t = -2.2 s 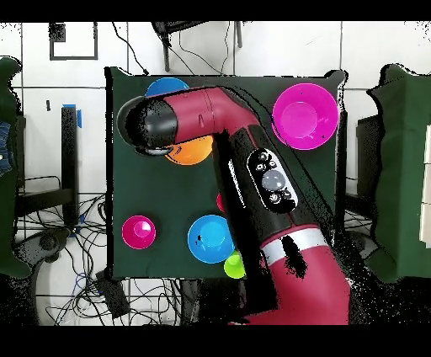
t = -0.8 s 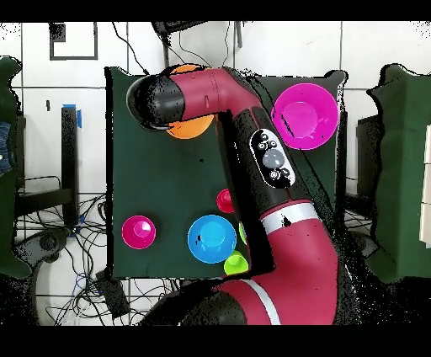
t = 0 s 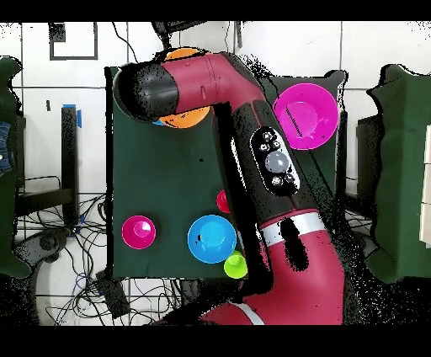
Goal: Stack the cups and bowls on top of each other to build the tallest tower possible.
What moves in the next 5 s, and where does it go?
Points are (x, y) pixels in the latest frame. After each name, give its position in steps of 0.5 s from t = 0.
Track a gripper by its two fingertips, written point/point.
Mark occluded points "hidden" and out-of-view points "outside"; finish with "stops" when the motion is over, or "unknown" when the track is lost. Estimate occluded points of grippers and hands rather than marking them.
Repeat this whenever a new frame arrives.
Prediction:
orange bowl: (183, 88) (189, 101) (187, 110) (185, 114) (183, 117) (175, 117) (176, 106) (171, 99) (158, 105) (156, 121) (177, 141)
blue bowl: (162, 100) (162, 100) (162, 99) (157, 98) (151, 96) stops
gripper: (152, 84)/(152, 84) (159, 96)/(159, 96) (156, 107)/(156, 107) (155, 114)/(155, 114) (153, 116)/(153, 116) (146, 114)/(146, 114) (146, 104)/(146, 104) (141, 99)/(141, 99) (120, 105)/(120, 105) (127, 123)/(127, 123) (152, 144)/(152, 144)

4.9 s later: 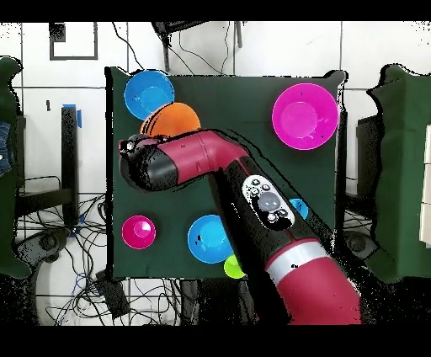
orange bowl: (171, 137) (200, 154) (217, 159) (218, 158) (213, 158) (206, 157) (203, 158) stops
gripper: (145, 140)/(145, 140) (175, 156)/(175, 156) (196, 165)/(196, 165) (193, 168)/(193, 168) (186, 166)/(186, 166) (173, 169)/(185, 166) (167, 176)/(180, 173) (168, 173)/(181, 170) (165, 167)/(179, 165) (167, 163)/(182, 162) (154, 166)/(169, 165)

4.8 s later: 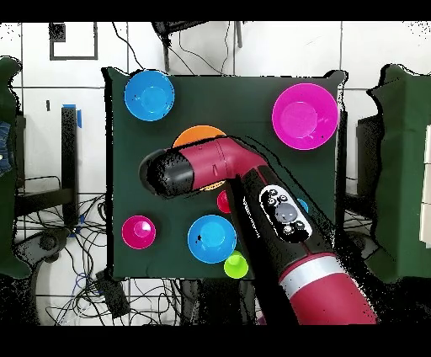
gripper: (162, 166)/(177, 164) (138, 162)/(153, 161) (116, 159)/(130, 158) (108, 168)/(121, 166) (114, 167)/(126, 167) (112, 166)/(124, 166) (104, 165)/(116, 164) (107, 172)/(120, 168) (129, 161)/(141, 157) (146, 151)/(158, 148) (152, 146)/(164, 143)

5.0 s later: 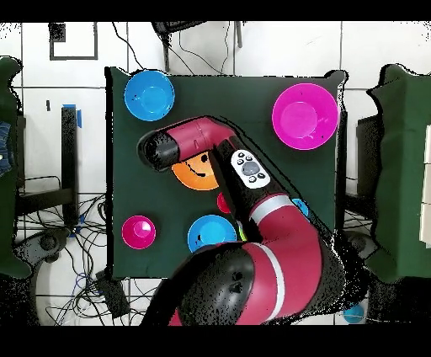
orange bowl: (203, 158) (208, 161) (208, 162) (209, 163) (210, 165) stops
gripper: (152, 146)/(164, 143) (167, 138)/(179, 135) (173, 132)/(185, 131) (175, 130)/(188, 129) (169, 137)/(182, 136) (151, 146)/(163, 144) (143, 155)/(155, 153) (143, 153)/(155, 150) (142, 157)/(154, 153) (134, 196)/(147, 192) (129, 214)/(142, 209)

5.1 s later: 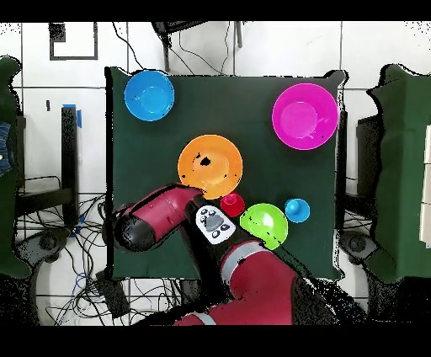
gripper: (129, 208)/(142, 203) (140, 174)/(153, 171) (153, 146)/(167, 145) (161, 127)/(174, 126) (167, 121)/(179, 120) (166, 122)/(178, 119) (166, 120)/(178, 118) (168, 124)/(179, 122) (173, 132)/(184, 130) (171, 131)/(183, 128) (163, 132)/(175, 128)

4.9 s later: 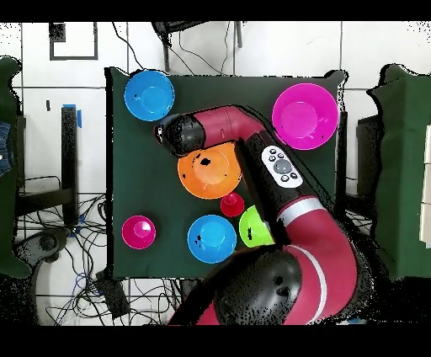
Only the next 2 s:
gripper: (165, 131)/(177, 128) (151, 138)/(163, 134) (146, 141)/(158, 138) (144, 143)/(156, 140) (152, 143)/(163, 140)

